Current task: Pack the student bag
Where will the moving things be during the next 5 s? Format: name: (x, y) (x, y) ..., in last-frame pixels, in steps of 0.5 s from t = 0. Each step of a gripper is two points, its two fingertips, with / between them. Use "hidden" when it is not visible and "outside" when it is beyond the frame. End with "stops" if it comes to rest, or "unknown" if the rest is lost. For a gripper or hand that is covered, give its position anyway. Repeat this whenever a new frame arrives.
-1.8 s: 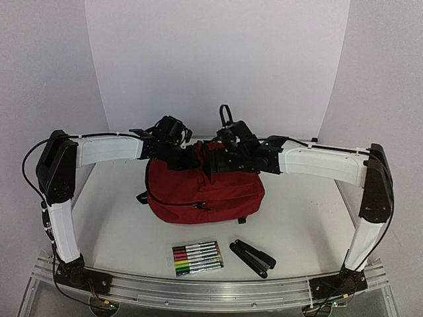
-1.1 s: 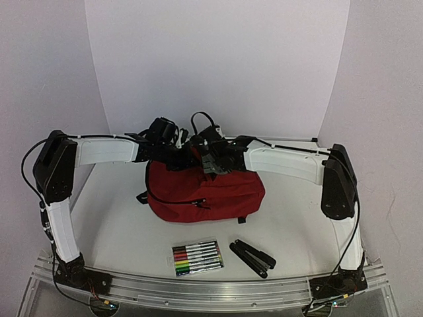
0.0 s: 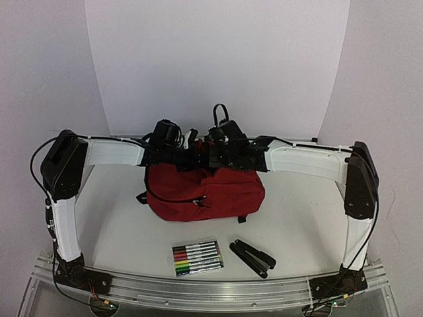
pack of colored markers: (197, 258) (197, 258) (197, 258) (197, 258) (197, 258) (197, 258) (196, 254) (194, 235) (203, 210) (200, 201) (206, 206)
robot's left gripper: (208, 165)/(210, 164) (212, 163)/(214, 162) (209, 161)/(215, 158) (174, 172)/(188, 168) (150, 245)/(164, 238) (163, 264)/(172, 258) (174, 260)/(174, 260) (190, 211)/(190, 211) (191, 186)/(191, 186) (198, 177)/(199, 176) (200, 173)/(200, 173)
robot's right gripper: (218, 155)/(218, 155) (221, 152)/(221, 152) (219, 152)/(227, 152) (220, 173)/(236, 173) (213, 238)/(223, 238) (209, 243)/(219, 244) (208, 243)/(218, 243) (202, 222)/(219, 217) (204, 203)/(226, 195) (185, 200)/(212, 189) (191, 190)/(213, 187)

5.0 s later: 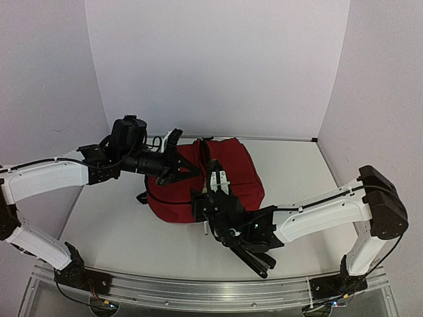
pack of colored markers: (206, 206) (212, 213) (214, 196) (207, 184) (194, 179) (180, 172) (167, 166) (160, 162) (171, 160) (187, 158) (197, 161)
robot's left gripper: (200, 172)/(200, 172) (196, 165)/(196, 164) (179, 177)/(189, 180) (185, 175)/(190, 187) (190, 179)/(188, 187) (189, 185)/(189, 185) (169, 167)/(170, 167) (149, 156)/(150, 155) (165, 159)/(166, 158) (182, 150)/(183, 149) (188, 160)/(189, 159)
robot's right gripper: (193, 189)/(213, 187) (209, 188)/(209, 188) (218, 162)/(218, 162) (204, 151)/(204, 151) (198, 152)/(198, 152) (203, 150)/(204, 151) (209, 146)/(229, 151) (204, 153)/(224, 152) (213, 154)/(216, 154) (215, 153)/(215, 153) (216, 149)/(216, 149)

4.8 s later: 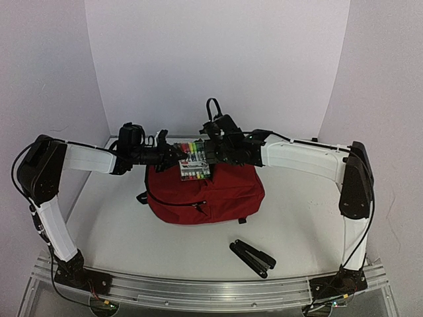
pack of colored markers: (194, 160) (202, 161) (209, 162) (217, 162) (221, 164) (222, 165) (223, 166) (223, 166) hidden hidden hidden
robot's left gripper: (186, 158)/(186, 156) (195, 160)/(196, 159) (211, 158)/(211, 156) (213, 158)/(214, 156) (215, 160)/(216, 159) (208, 163)/(215, 158) (199, 163)/(205, 160) (210, 171)/(212, 170) (220, 170)/(221, 169) (204, 167)/(211, 164) (151, 174)/(169, 165)
robot's right gripper: (216, 150)/(216, 150) (215, 149)/(215, 149) (216, 147)/(216, 147) (218, 150)/(218, 150) (216, 151)/(216, 151) (218, 149)/(218, 149) (218, 150)/(218, 150) (218, 150)/(218, 150) (219, 149)/(219, 149) (217, 153)/(225, 153) (224, 174)/(245, 172)

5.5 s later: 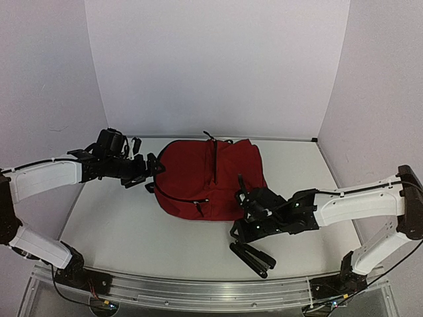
black stapler: (252, 258) (252, 258) (252, 258) (248, 257) (228, 247) (213, 242) (209, 240) (207, 239) (204, 233) (199, 220) (194, 210)
robot's left gripper: (145, 179)/(165, 170) (146, 180)/(165, 170) (146, 180)/(166, 170) (155, 183)/(171, 174) (184, 206)/(198, 199) (192, 224)/(206, 215) (196, 226)/(207, 218) (202, 223)/(206, 219) (201, 224)/(205, 221) (195, 202)/(197, 200) (190, 190)/(192, 189)
robot's right gripper: (233, 233)/(244, 230) (238, 259)/(248, 255) (243, 260)/(252, 256) (246, 255)/(246, 254) (229, 240)/(229, 240) (215, 235)/(215, 235) (210, 232)/(210, 232) (210, 231)/(210, 231) (204, 218)/(218, 218) (199, 223)/(216, 222) (196, 231)/(202, 230)

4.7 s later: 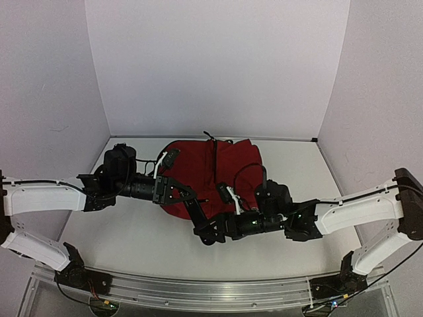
black stapler: (197, 216) (193, 208) (197, 202) (202, 189) (202, 184) (200, 184) (177, 181) (181, 176) (195, 174) (210, 175) (224, 176)
robot's left gripper: (193, 195)/(195, 195) (190, 187)/(191, 186) (194, 189)/(195, 186) (201, 198)/(202, 196) (205, 193)/(205, 190) (204, 190)/(205, 188) (177, 189)/(181, 184) (180, 183)/(185, 178) (191, 181)/(196, 175) (216, 191)/(220, 185) (223, 187)/(226, 181)
robot's right gripper: (196, 231)/(209, 229) (196, 230)/(200, 230) (199, 223)/(203, 223) (199, 211)/(204, 212) (197, 207)/(200, 209) (197, 206)/(201, 208) (210, 171)/(229, 174) (213, 167)/(234, 163) (228, 159)/(228, 159) (236, 161)/(236, 161) (237, 166)/(237, 166)

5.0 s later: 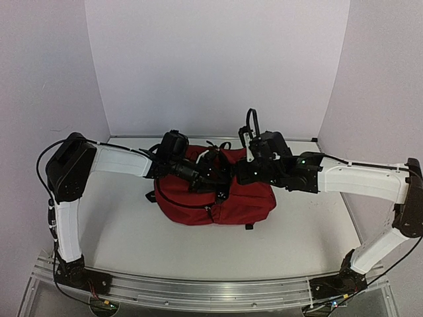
black stapler: (223, 177) (225, 169) (227, 166) (228, 164) (227, 166) (227, 168) (229, 168) stops
robot's left gripper: (223, 188)/(226, 182) (228, 176)/(232, 169) (229, 170)/(233, 164) (229, 167)/(234, 162) (219, 162)/(228, 155) (217, 166)/(222, 163) (227, 166)/(231, 164) (232, 168)/(236, 165) (221, 182)/(227, 179) (203, 185)/(216, 187) (212, 181)/(221, 181)
robot's right gripper: (237, 166)/(237, 166) (234, 169)/(234, 169) (234, 169)/(234, 169) (232, 168)/(232, 168) (230, 169)/(230, 169) (228, 170)/(228, 170) (230, 169)/(230, 169) (232, 168)/(232, 168) (234, 154)/(252, 157) (255, 171)/(274, 178) (255, 177)/(261, 179)

